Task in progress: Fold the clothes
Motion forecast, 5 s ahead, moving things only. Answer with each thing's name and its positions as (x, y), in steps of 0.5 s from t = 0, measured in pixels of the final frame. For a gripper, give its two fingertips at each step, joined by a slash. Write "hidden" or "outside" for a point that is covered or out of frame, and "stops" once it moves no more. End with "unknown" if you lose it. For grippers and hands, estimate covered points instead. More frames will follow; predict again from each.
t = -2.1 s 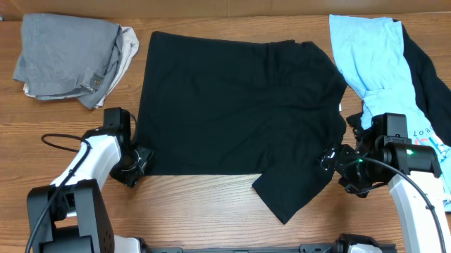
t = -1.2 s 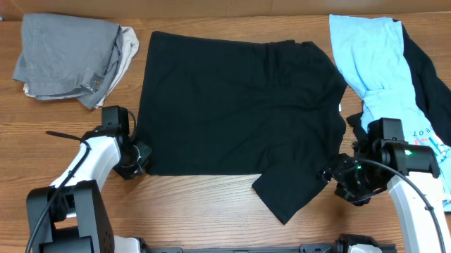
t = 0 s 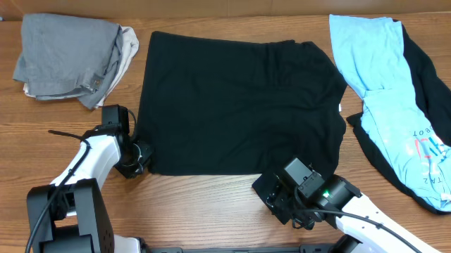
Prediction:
robot's left gripper: (147, 163)/(147, 163) (147, 163)/(147, 163) (147, 163)/(147, 163) (146, 163)/(146, 163) (135, 146)/(135, 145) (120, 138)/(120, 138) (118, 134)/(118, 133) (130, 124)/(130, 124) (137, 121)/(137, 121) (144, 105)/(144, 105) (140, 94)/(140, 94)
robot's right gripper: (274, 205)/(299, 217) (274, 211)/(299, 223) (277, 209)/(299, 221) (287, 217)/(288, 217) (303, 208)/(303, 208) (340, 196)/(340, 196) (334, 179)/(334, 179) (327, 148)/(327, 148) (322, 142)/(322, 142) (323, 141)/(323, 141) (325, 133)/(325, 133)

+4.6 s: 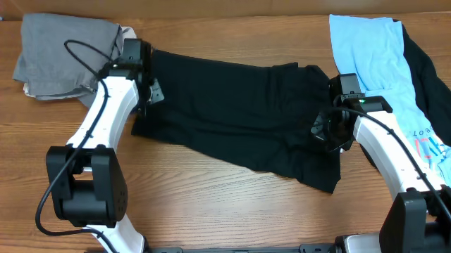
robot's left gripper: (145, 101)/(145, 100) (139, 93)/(139, 93) (140, 89)/(140, 89) (127, 103)/(153, 95) (106, 83)/(139, 75) (90, 101)/(130, 89) (118, 131)/(149, 121) (131, 140)/(157, 132) (132, 132)/(156, 124) (137, 130)/(153, 124) (138, 132)/(138, 132)
robot's right gripper: (323, 141)/(323, 141) (328, 132)/(328, 132) (330, 129)/(330, 129) (316, 130)/(339, 140) (318, 127)/(346, 138) (310, 161)/(340, 175) (307, 164)/(336, 178) (304, 160)/(333, 174) stops

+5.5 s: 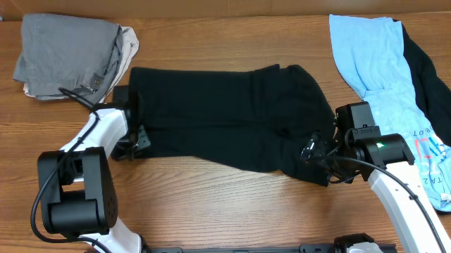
robot's left gripper: (131, 154)/(131, 154) (115, 139)/(130, 133) (112, 75)/(139, 69) (116, 80)/(141, 75) (122, 87)/(140, 82) (120, 87)/(137, 81) (127, 83)/(133, 81) (130, 94)/(130, 94) (132, 99)/(132, 99) (132, 100)/(132, 100) (124, 88)/(124, 88)
robot's right gripper: (303, 158)/(332, 171) (303, 125)/(336, 133) (290, 89)/(323, 90) (289, 88)/(321, 88) (288, 88)/(321, 87) (288, 85)/(320, 85) (286, 83)/(318, 83) (291, 58)/(319, 57) (281, 71)/(305, 71) (293, 78)/(293, 78) (309, 84)/(309, 84)

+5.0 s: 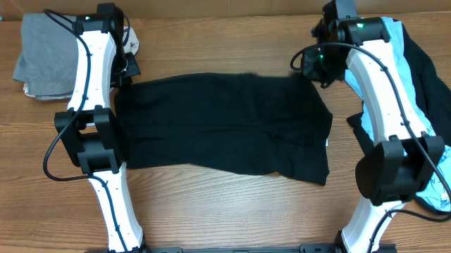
black t-shirt: (226, 124) (227, 137) (229, 141) stops
robot's left gripper: (124, 88)/(124, 88) (127, 113)/(127, 113) (134, 129)/(134, 129) (134, 125)/(135, 125) (134, 124)/(135, 123) (135, 120)/(135, 120) (130, 85)/(130, 85) (133, 70)/(133, 70) (128, 98)/(128, 98) (115, 122)/(145, 116) (112, 115)/(144, 109)
robot's right gripper: (309, 84)/(309, 84) (302, 144)/(302, 144) (291, 123)/(308, 126) (286, 119)/(302, 122) (287, 117)/(303, 120) (292, 110)/(292, 110) (308, 57)/(308, 57) (315, 66)/(315, 66) (319, 117)/(319, 117) (306, 141)/(326, 146) (307, 132)/(332, 137)

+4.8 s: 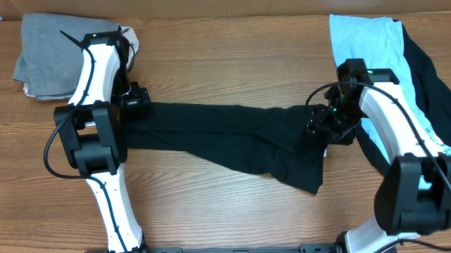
black t-shirt: (231, 138) (231, 138) (233, 139) (236, 139) (248, 141) (252, 142) stops
robot's left gripper: (110, 120)/(142, 113) (124, 121)/(146, 117) (136, 125)/(136, 125) (148, 108)/(148, 108) (191, 109)/(192, 109) (206, 111)/(206, 111) (195, 108)/(227, 116) (170, 115)/(170, 115) (204, 126)/(204, 126) (233, 136)/(233, 136) (225, 122)/(225, 122)
robot's right gripper: (306, 137)/(329, 143) (308, 132)/(332, 137) (313, 123)/(322, 125) (310, 121)/(315, 122) (309, 120)/(315, 121) (309, 120)/(315, 121) (309, 120)/(316, 121) (308, 119)/(317, 121) (308, 118)/(317, 120) (311, 127)/(331, 134) (302, 144)/(323, 152)

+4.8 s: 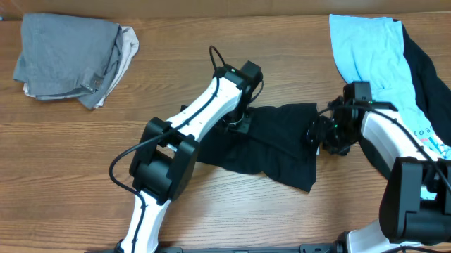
black t-shirt: (252, 142) (251, 142) (268, 140) (254, 140) (226, 139) (224, 139) (222, 139) (221, 141) stops
robot's left gripper: (231, 134)/(232, 134) (211, 84)/(211, 84) (162, 62)/(162, 62) (144, 60)/(145, 60) (142, 53)/(145, 53) (144, 55)/(145, 55) (143, 55)/(145, 55) (143, 56)/(145, 55) (143, 64)/(145, 63) (164, 102)/(182, 100) (202, 125)/(215, 126)
robot's right gripper: (303, 140)/(325, 148) (302, 145)/(308, 148) (323, 143)/(323, 143) (292, 119)/(293, 119) (197, 134)/(215, 129) (192, 151)/(212, 142) (236, 150)/(246, 146) (212, 174)/(212, 174) (192, 178)/(210, 166) (265, 112)/(298, 117) (276, 111)/(309, 116)

